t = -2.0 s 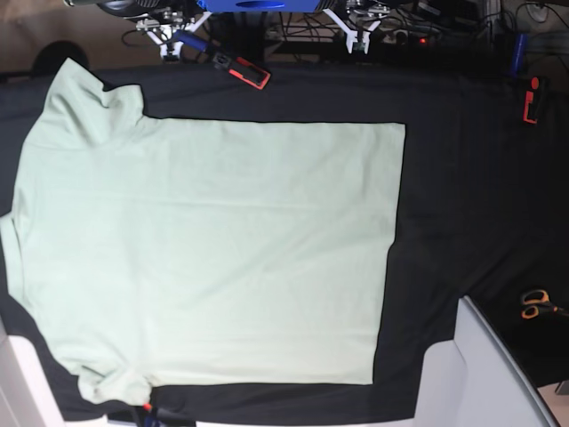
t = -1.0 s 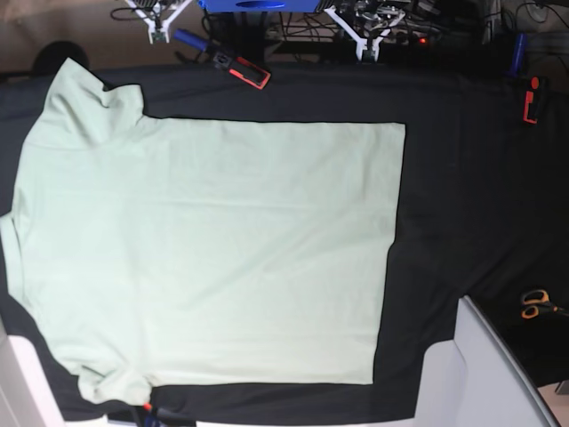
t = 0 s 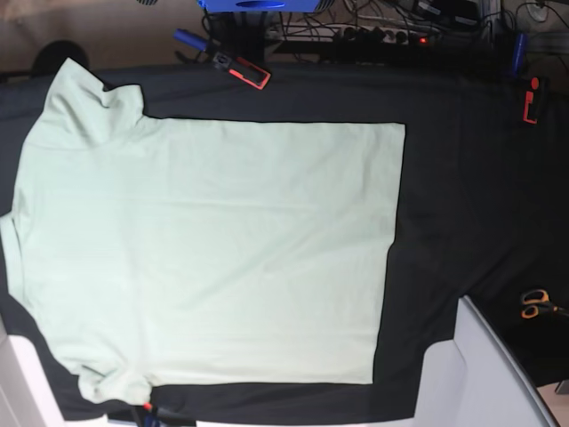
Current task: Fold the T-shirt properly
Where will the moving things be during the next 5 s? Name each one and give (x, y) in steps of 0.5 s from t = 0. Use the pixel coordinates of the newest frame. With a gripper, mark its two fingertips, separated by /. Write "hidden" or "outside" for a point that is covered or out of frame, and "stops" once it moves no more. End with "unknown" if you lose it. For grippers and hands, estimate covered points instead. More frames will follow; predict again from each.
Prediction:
robot's left gripper: outside (417, 31)/(416, 31) (502, 106)/(484, 107) (494, 145)/(475, 143) (488, 139)/(469, 137) (486, 138)/(467, 137) (486, 136)/(467, 135) (484, 129)/(448, 132) (437, 121)/(406, 131) (404, 130)/(373, 137) (388, 128)/(375, 131)
robot's right gripper: outside (130, 18)/(129, 18) (91, 103)/(55, 92) (51, 131)/(31, 108) (56, 108)/(39, 87) (57, 106)/(40, 85) (83, 107)/(70, 96) (81, 97)/(81, 96) stops

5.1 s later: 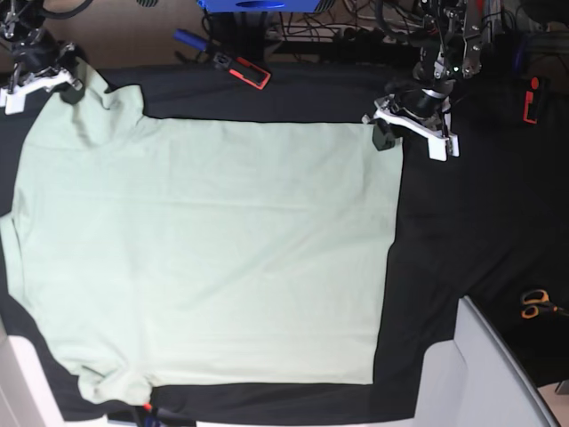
pale green T-shirt: (197, 243) (197, 243) (203, 237) (208, 231) (213, 225) (213, 226) (212, 227) (212, 229) (212, 250) (212, 260) (213, 265)
robot's left gripper: (386, 130)/(374, 133) (377, 128)/(375, 128) (382, 113)/(381, 113) (405, 106)/(403, 106) (405, 103)/(403, 103) (404, 103)/(403, 104) (402, 116)/(400, 116) (396, 136)/(394, 136) (398, 158)/(397, 158) (399, 176)/(398, 176) (397, 196)/(396, 196)
robot's right gripper: (80, 97)/(80, 97) (78, 92)/(78, 92) (73, 96)/(73, 96) (69, 101)/(69, 101) (75, 85)/(74, 85) (71, 91)/(71, 91) (67, 123)/(66, 123) (63, 140)/(62, 140) (50, 163)/(50, 163) (53, 185)/(52, 185) (65, 213)/(64, 213)

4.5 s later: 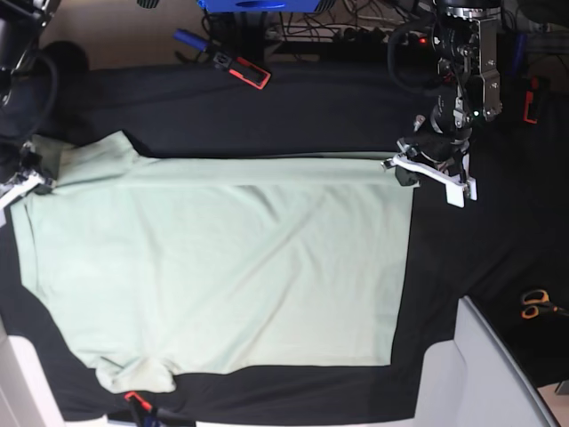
pale green T-shirt: (212, 260) (213, 265) (215, 269) (216, 274) (216, 275) (217, 278) stops
robot's left gripper: (399, 176)/(398, 176) (397, 196)/(396, 196) (397, 204)/(396, 204) (404, 216)/(402, 216) (406, 226)/(405, 226) (396, 237)/(394, 237) (406, 239)/(405, 240) (409, 232)/(407, 232) (407, 242)/(404, 243) (415, 284)/(384, 287) (420, 184)/(391, 190)
robot's right gripper: (53, 185)/(52, 185) (65, 213)/(64, 213) (60, 226)/(59, 226) (60, 248)/(59, 248) (73, 252)/(73, 252) (74, 263)/(73, 263) (81, 276)/(80, 276) (87, 269)/(86, 269) (88, 269)/(87, 269) (65, 301)/(37, 289) (23, 195)/(5, 170)

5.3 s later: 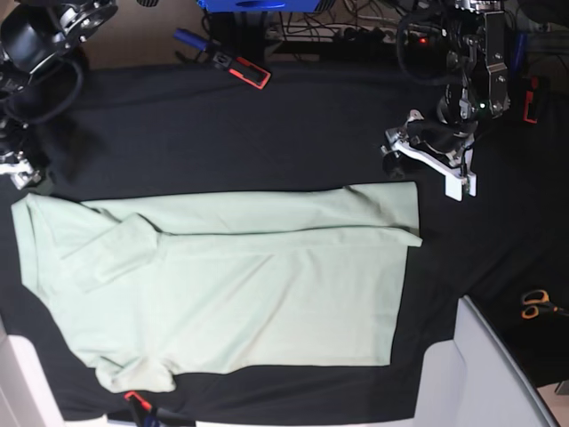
pale green T-shirt: (219, 281) (219, 281) (219, 281) (219, 281) (219, 281) (219, 281) (219, 281) (219, 281) (219, 281) (219, 277) (219, 259)
robot's left gripper: (414, 162)/(385, 168) (411, 156)/(383, 163) (411, 150)/(383, 156) (408, 146)/(362, 158) (425, 159)/(387, 184) (417, 185)/(383, 212) (404, 187)/(385, 203) (400, 194)/(385, 209) (400, 195)/(394, 202) (405, 179)/(404, 180) (412, 164)/(411, 165)
robot's right gripper: (50, 190)/(35, 166) (47, 215)/(37, 191) (48, 222)/(43, 209) (57, 209)/(57, 208) (57, 208)/(57, 207) (57, 208)/(57, 206) (57, 208)/(57, 206) (58, 205)/(57, 203) (57, 205)/(57, 203) (49, 204)/(49, 203) (37, 190)/(36, 189)

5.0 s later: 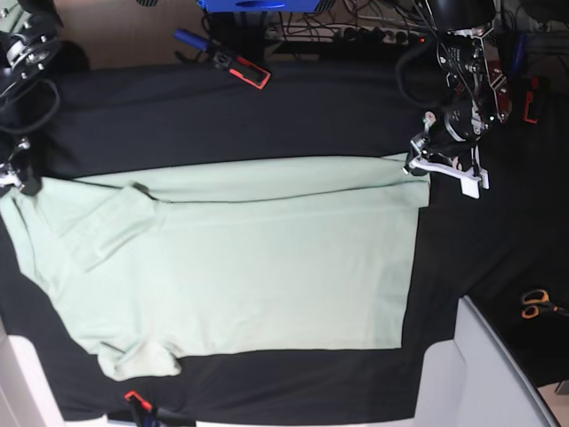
pale green T-shirt: (219, 259) (227, 238) (232, 223) (235, 212) (238, 202) stops
robot's left gripper: (412, 164)/(411, 165) (431, 148)/(429, 149) (449, 134)/(448, 135) (448, 113)/(447, 114) (452, 111)/(448, 113) (491, 117)/(458, 128) (478, 113)/(462, 119) (448, 113)/(447, 113) (445, 116)/(444, 116) (440, 138)/(440, 139) (431, 156)/(430, 156)
robot's right gripper: (37, 190)/(36, 189) (47, 159)/(46, 158) (55, 124)/(54, 123) (57, 103)/(56, 103) (61, 102)/(52, 95) (40, 102)/(22, 89) (67, 115)/(47, 111) (76, 115)/(76, 115) stops

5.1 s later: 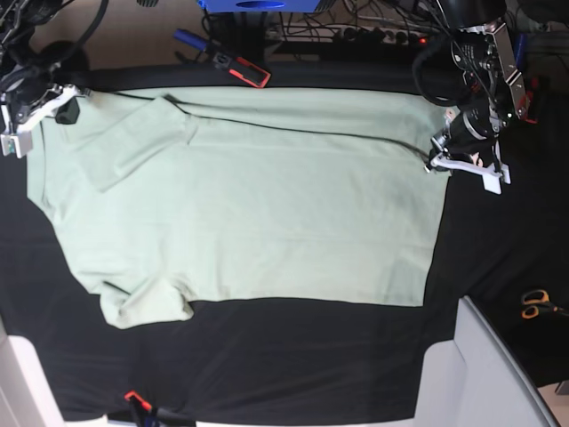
robot's left gripper: (432, 162)/(432, 162) (436, 200)/(435, 200) (412, 142)/(411, 142) (394, 135)/(394, 136) (393, 138)/(392, 138) (393, 160)/(392, 161) (385, 173)/(385, 173) (416, 177)/(415, 177) (429, 145)/(429, 145) (427, 139)/(426, 139) (433, 134)/(433, 134)
robot's right gripper: (76, 115)/(75, 115) (72, 116)/(72, 116) (73, 116)/(73, 116) (73, 115)/(72, 115) (73, 116)/(72, 116) (72, 120)/(72, 120) (73, 119)/(72, 119) (73, 119)/(72, 119) (135, 116)/(121, 116) (152, 105)/(129, 104) (161, 106)/(139, 104)

